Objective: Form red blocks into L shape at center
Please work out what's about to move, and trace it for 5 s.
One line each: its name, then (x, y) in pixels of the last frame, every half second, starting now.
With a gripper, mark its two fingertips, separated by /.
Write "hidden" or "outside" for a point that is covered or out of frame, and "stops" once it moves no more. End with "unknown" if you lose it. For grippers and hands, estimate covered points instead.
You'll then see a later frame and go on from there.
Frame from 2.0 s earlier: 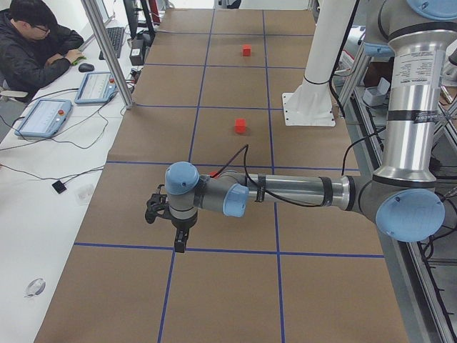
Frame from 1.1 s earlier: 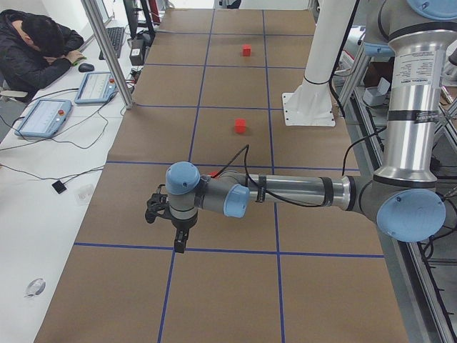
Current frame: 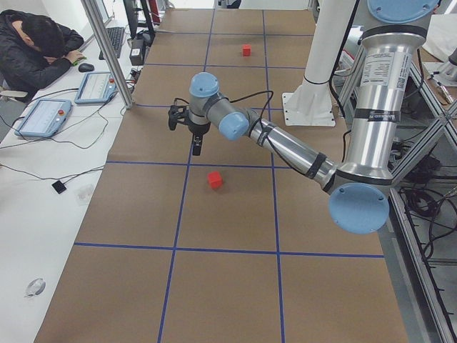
red cube: hidden hidden (240, 126) (240, 126) (240, 126) (239, 124) (237, 119) (235, 114) (224, 105) (212, 99) (208, 100)
robot's left gripper: (195, 154)/(197, 135) (226, 125)/(226, 109) (236, 118)/(236, 105) (237, 121)/(236, 109) (238, 126)/(237, 114) (240, 128)/(239, 116) (239, 130)/(239, 119) (235, 121)/(235, 113) (223, 107)/(223, 100) (210, 104)/(210, 97) (208, 104)/(208, 98)

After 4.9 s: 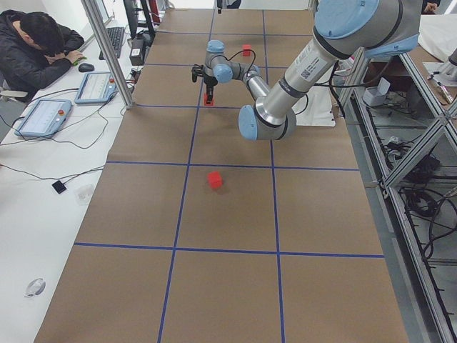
robot's left gripper: (208, 104)/(208, 98) (207, 105)/(207, 99) (207, 107)/(208, 101) (208, 107)/(209, 100) (205, 101)/(206, 90) (191, 92)/(191, 80) (179, 105)/(181, 92) (176, 112)/(178, 99) (176, 115)/(178, 102) stops
robot's right gripper: (220, 14)/(221, 10) (220, 14)/(221, 10) (219, 14)/(220, 10) (218, 14)/(219, 10) (214, 13)/(215, 9) (211, 20)/(210, 15) (218, 34)/(217, 29) (231, 40)/(231, 35) (237, 48)/(237, 42) (242, 51)/(241, 44) (246, 54)/(245, 47)

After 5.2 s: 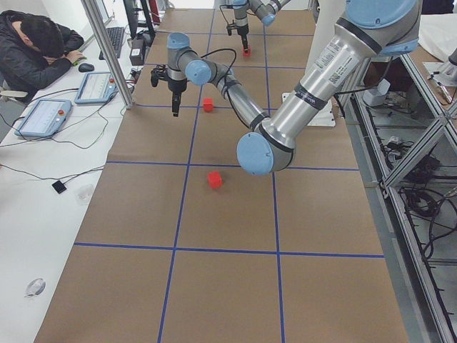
red cube: (246, 50) (246, 49) (238, 49) (225, 55) (222, 71) (224, 88) (224, 94) (222, 98) (220, 98) stops
robot's left gripper: (176, 116)/(178, 103) (176, 117)/(179, 104) (176, 123)/(178, 109) (173, 132)/(177, 118) (173, 137)/(177, 123) (171, 143)/(175, 129) stops
robot's right gripper: (247, 54)/(246, 47) (248, 53)/(247, 49) (242, 48)/(242, 44) (225, 57)/(225, 53) (223, 78)/(222, 74) (228, 96)/(228, 90) (227, 101)/(227, 95) (222, 103)/(222, 97) (219, 103)/(219, 97) stops

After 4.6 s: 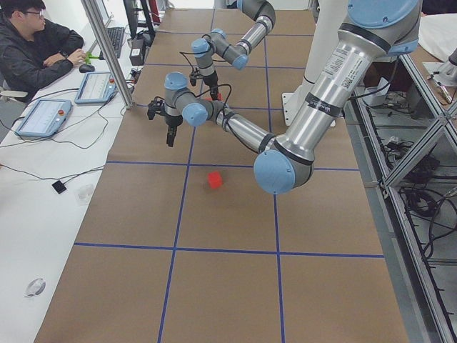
robot's left gripper: (171, 146)/(175, 132) (171, 146)/(175, 132) (171, 146)/(174, 132) (170, 146)/(174, 132) (171, 146)/(174, 132) (171, 146)/(174, 132) (171, 146)/(174, 132) (183, 157)/(186, 142) (197, 165)/(197, 148) (201, 158)/(201, 141) (201, 158)/(200, 141)
robot's right gripper: (217, 103)/(217, 97) (217, 103)/(217, 97) (216, 104)/(216, 98) (216, 105)/(216, 99) (216, 104)/(216, 99) (215, 105)/(216, 96) (212, 101)/(213, 92) (202, 78)/(204, 70) (192, 53)/(194, 45) (190, 43)/(191, 36) (190, 42)/(191, 35)

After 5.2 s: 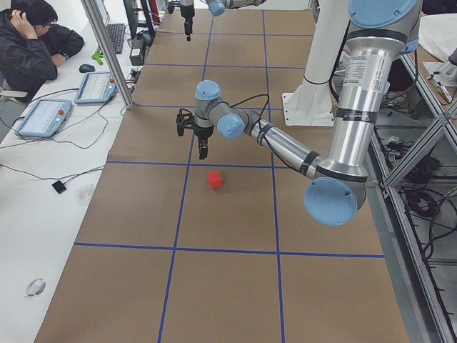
robot's left gripper: (202, 159)/(200, 142) (207, 167)/(203, 151) (209, 177)/(206, 162) (209, 181)/(206, 166) (210, 183)/(207, 168) (209, 185)/(206, 170) (213, 184)/(210, 169) (216, 184)/(213, 170) (215, 185)/(212, 170) (213, 185)/(211, 172) (211, 185)/(209, 176)

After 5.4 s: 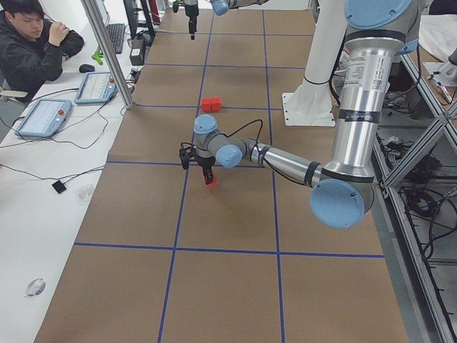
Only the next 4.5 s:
red cube: (210, 179) (200, 162) (194, 145) (197, 128) (200, 110) (200, 108) stops
robot's left gripper: (204, 181)/(202, 171) (195, 169)/(192, 159) (194, 137)/(189, 129) (207, 118)/(199, 113) (204, 110)/(196, 108) (203, 114)/(194, 113) (204, 112)/(194, 112) (206, 112)/(196, 112) stops

